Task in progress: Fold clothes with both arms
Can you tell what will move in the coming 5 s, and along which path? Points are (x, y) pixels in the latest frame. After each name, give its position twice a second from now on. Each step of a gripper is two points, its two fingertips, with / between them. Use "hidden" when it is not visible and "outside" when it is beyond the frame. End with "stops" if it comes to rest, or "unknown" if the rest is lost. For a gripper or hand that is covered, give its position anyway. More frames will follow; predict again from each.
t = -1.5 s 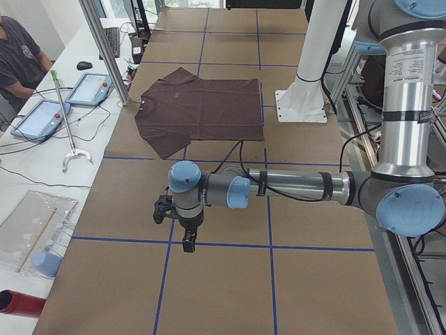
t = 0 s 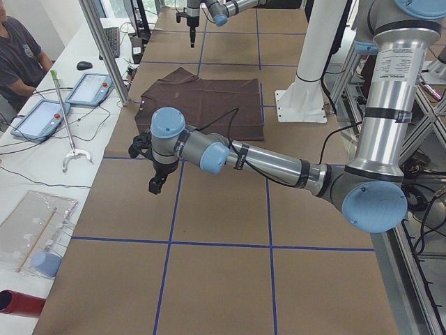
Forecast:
robot's left gripper: (158, 191)/(171, 171) (156, 187)/(169, 168) (156, 187)/(169, 168) (155, 186)/(169, 167) (155, 186)/(168, 167) (155, 186)/(168, 167) (154, 185)/(168, 166) (154, 185)/(167, 166) (153, 184)/(167, 165) (152, 183)/(165, 164) (152, 157)/(161, 140)
robot's right gripper: (193, 48)/(193, 43) (183, 63)/(184, 57) (181, 69)/(183, 62) (182, 73)/(184, 66) (182, 73)/(183, 67) (180, 71)/(180, 70) (176, 70)/(176, 70) (172, 80)/(172, 80) (172, 86)/(172, 86) (172, 87)/(172, 85) (177, 85)/(179, 78)

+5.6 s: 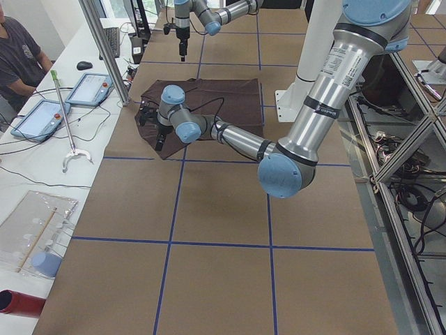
robot's left gripper: (158, 151)/(162, 135) (162, 160)/(165, 145) (162, 160)/(164, 147) (163, 162)/(165, 149) (163, 161)/(164, 152) (163, 153)/(164, 152) (160, 133)/(160, 132) (166, 117)/(166, 116) (173, 114)/(173, 114) (174, 114)/(174, 105) (187, 118)/(188, 104)
robot's right gripper: (184, 62)/(186, 56) (185, 59)/(187, 53) (185, 59)/(187, 53) (185, 60)/(187, 54) (185, 60)/(187, 54) (185, 60)/(187, 54) (186, 60)/(188, 54) (186, 60)/(188, 54) (187, 60)/(189, 54) (188, 60)/(190, 54) (209, 66)/(211, 60)

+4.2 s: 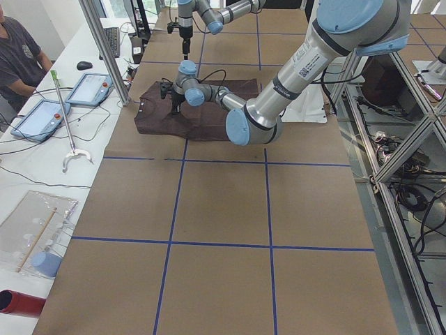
robot's left gripper: (174, 114)/(174, 113) (177, 114)/(177, 102) (192, 118)/(194, 105) (198, 114)/(200, 100) (198, 113)/(201, 99) (198, 112)/(201, 98) (198, 112)/(201, 98) (198, 112)/(201, 98) (200, 113)/(201, 99) (212, 111)/(210, 97) (214, 110)/(212, 95)
robot's right gripper: (187, 60)/(189, 54) (192, 61)/(194, 55) (221, 69)/(223, 62) (247, 77)/(249, 69) (253, 83)/(254, 75) (255, 84)/(256, 77) (256, 83)/(257, 80) (256, 80)/(256, 80) (254, 78)/(254, 77) (252, 75)/(252, 74) (252, 77)/(253, 74)

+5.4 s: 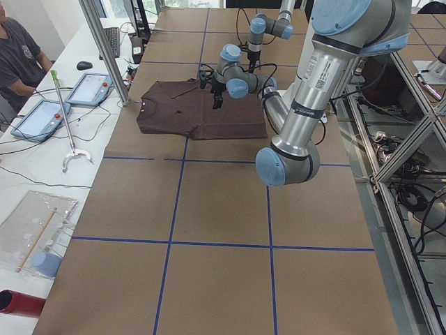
robot's left gripper: (214, 109)/(212, 94) (214, 109)/(213, 95) (214, 110)/(212, 95) (214, 109)/(212, 95) (236, 117)/(230, 104) (263, 135)/(254, 123) (270, 140)/(261, 129) (272, 141)/(264, 131) (270, 139)/(266, 135) (269, 138)/(265, 134) (265, 135)/(265, 135)
robot's right gripper: (250, 80)/(252, 73) (250, 81)/(252, 74) (252, 80)/(253, 78) (253, 78)/(253, 78) (250, 73)/(250, 73) (248, 70)/(248, 70) stops

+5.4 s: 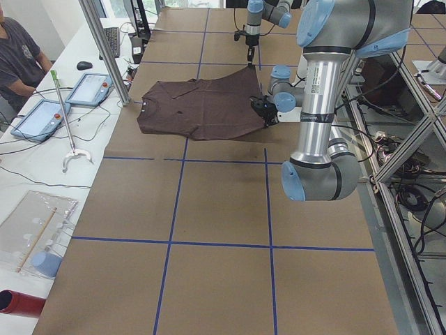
brown T-shirt: (203, 106) (215, 104) (213, 105) (209, 106) (205, 107) (200, 107) (195, 108) (193, 108) stops
robot's left gripper: (266, 128)/(266, 128) (277, 119)/(277, 118) (279, 114)/(279, 113) (257, 112)/(257, 111) (223, 113)/(223, 113) (196, 121)/(196, 121) (181, 124)/(181, 124) (173, 128)/(173, 127) (171, 124)/(171, 124) (172, 126)/(170, 117) (176, 123)/(173, 109)
robot's right gripper: (250, 67)/(250, 67) (262, 63)/(262, 63) (266, 60)/(266, 60) (249, 56)/(249, 56) (222, 53)/(222, 53) (195, 59)/(195, 59) (180, 66)/(180, 66) (179, 67)/(179, 67) (179, 67)/(179, 67) (180, 67)/(181, 65) (193, 67)/(198, 62)

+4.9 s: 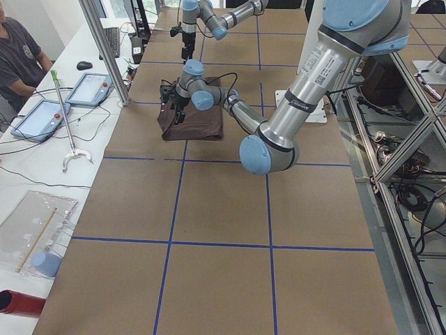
brown T-shirt: (192, 110) (192, 110) (192, 110) (192, 110) (192, 110) (196, 107) (213, 96) (230, 88) (241, 87) stops
robot's left gripper: (175, 125)/(172, 111) (178, 121)/(175, 107) (179, 121)/(175, 107) (179, 123)/(176, 109) (180, 124)/(177, 110) (180, 123)/(177, 109) (181, 121)/(178, 107) (186, 118)/(183, 104) (201, 115)/(198, 101) (232, 115)/(226, 103) (243, 119)/(237, 109)
robot's right gripper: (186, 66)/(190, 61) (210, 77)/(214, 70) (213, 80)/(218, 74) (212, 81)/(216, 75) (214, 81)/(215, 79) (217, 80)/(217, 79) (240, 71)/(240, 71) (273, 61)/(273, 61) (270, 63)/(270, 61) (249, 55)/(249, 52) (242, 54)/(243, 51)

